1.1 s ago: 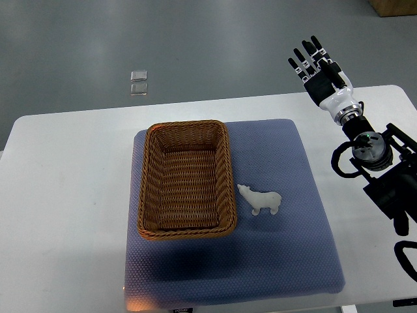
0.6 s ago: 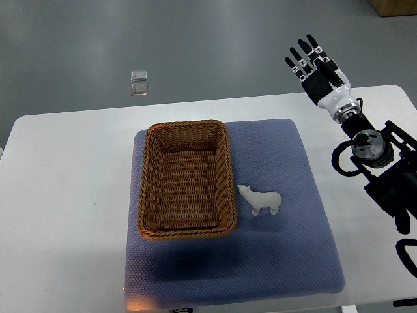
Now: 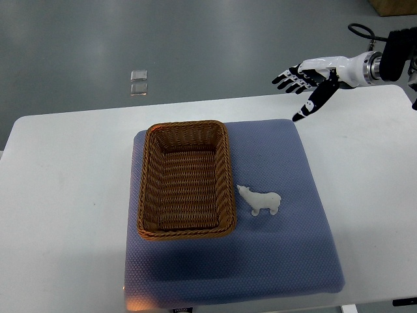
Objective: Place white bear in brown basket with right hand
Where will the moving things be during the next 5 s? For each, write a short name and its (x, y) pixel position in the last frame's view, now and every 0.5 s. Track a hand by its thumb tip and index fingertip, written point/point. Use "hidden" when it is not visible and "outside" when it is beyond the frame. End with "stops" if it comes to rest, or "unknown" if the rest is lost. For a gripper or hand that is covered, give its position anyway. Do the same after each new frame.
white toy bear: (261, 200) (261, 200) (261, 200) (261, 200) (261, 200) (261, 201) (265, 190) (284, 130) (243, 107) (199, 124) (183, 149)
five-fingered robot hand: (294, 119)/(273, 82) (291, 153)/(261, 117) (279, 183)/(253, 147) (268, 204)/(244, 170) (259, 211)/(240, 185) (256, 211)/(246, 187) (259, 199)/(254, 176) (277, 140)/(273, 115) (237, 118)/(233, 92) (193, 135)/(190, 110) (176, 160)/(173, 136)

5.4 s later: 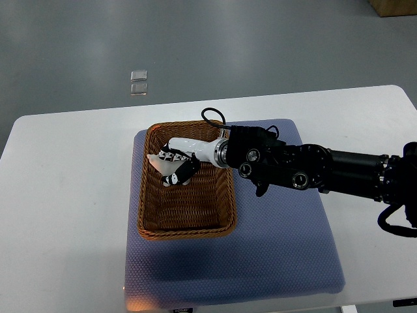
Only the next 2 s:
white toy bear: (169, 170) (173, 176) stops
five-fingered robot hand: (163, 179)/(160, 156) (170, 190)/(157, 158) (184, 168)/(167, 131) (219, 113)/(215, 81) (248, 76)/(257, 49)

